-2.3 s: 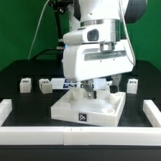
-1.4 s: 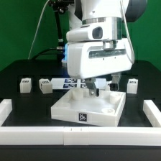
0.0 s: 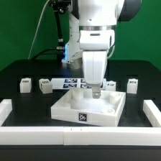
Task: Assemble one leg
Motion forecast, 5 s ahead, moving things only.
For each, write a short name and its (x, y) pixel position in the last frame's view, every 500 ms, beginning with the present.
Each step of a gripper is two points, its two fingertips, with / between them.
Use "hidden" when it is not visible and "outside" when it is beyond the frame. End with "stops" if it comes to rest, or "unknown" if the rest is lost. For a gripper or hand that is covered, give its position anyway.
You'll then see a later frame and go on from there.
white square tabletop: (91, 106) (91, 106) (91, 106) (91, 106) (91, 107) (91, 108) (91, 108) (107, 111) (112, 113) (117, 115) (118, 116)
robot gripper: (96, 98)/(98, 89) (97, 97)/(99, 88) (97, 97)/(100, 89) (92, 102)/(96, 93) (92, 101)/(96, 94) (93, 99)/(94, 97) (93, 99)/(94, 97) (98, 102)/(98, 100) (103, 104)/(102, 102) (107, 106)/(106, 104) (108, 109)/(108, 104)

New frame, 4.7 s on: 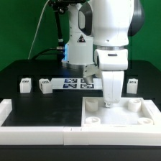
robot gripper: (108, 107)/(108, 105) (108, 109)/(107, 103) (109, 112)/(107, 100) (112, 100)/(110, 90) (112, 89)/(114, 81) (108, 86)/(120, 78) (106, 83)/(132, 80) (108, 81)/(135, 81) (118, 80)/(144, 81) (118, 80)/(145, 81) (117, 79)/(143, 80)

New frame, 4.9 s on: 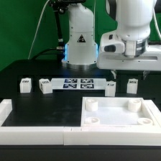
white table leg with tags: (132, 86) (132, 86) (132, 86) (132, 86) (132, 86) (132, 86) (132, 85) (130, 83) (128, 82) (128, 77) (133, 75)
robot gripper: (117, 79)/(143, 80) (117, 79)/(143, 80) (118, 80)/(143, 82) (118, 82)/(144, 83) (118, 83)/(144, 84) (124, 83)/(138, 84) (126, 82)/(137, 83) (124, 80)/(136, 80) (122, 77)/(134, 78) (122, 72)/(135, 72) (126, 69)/(140, 68)

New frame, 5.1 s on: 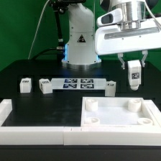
white table leg with tags: (134, 75) (131, 72) (132, 73) (136, 73) (140, 80) (143, 86) (146, 93) (146, 96) (146, 101) (146, 106) (146, 107)
robot gripper: (127, 69)/(141, 67) (122, 67)/(137, 65) (123, 67)/(138, 65) (127, 67)/(144, 64) (130, 74)/(148, 71) (133, 80)/(150, 77) (135, 86)/(153, 83) (135, 89)/(153, 86) (135, 94)/(153, 91) (136, 98)/(153, 95) (134, 100)/(157, 97)

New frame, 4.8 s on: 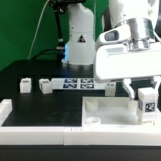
robot gripper: (137, 100)/(154, 97) (129, 101)/(160, 96) (129, 97)/(160, 92) (128, 94)/(160, 89) (125, 96)/(160, 89) (126, 96)/(160, 89) (130, 97)/(159, 91) (134, 96)/(155, 93) (137, 94)/(153, 95) (140, 91)/(153, 98) (138, 89)/(159, 101)

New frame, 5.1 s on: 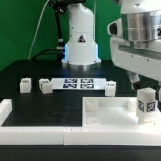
white table leg with tags: (147, 108) (147, 108) (147, 108) (146, 108) (145, 108) (147, 109) (147, 109) (147, 109) (147, 109) (145, 109) (144, 109)
robot gripper: (138, 89)/(160, 101) (131, 95)/(160, 96) (131, 98)/(160, 94) (136, 98)/(156, 95) (136, 96)/(153, 99) (141, 93)/(153, 101) (140, 91)/(159, 103) (133, 93)/(160, 101) (128, 98)/(160, 97) (131, 100)/(156, 97) (135, 98)/(153, 100)

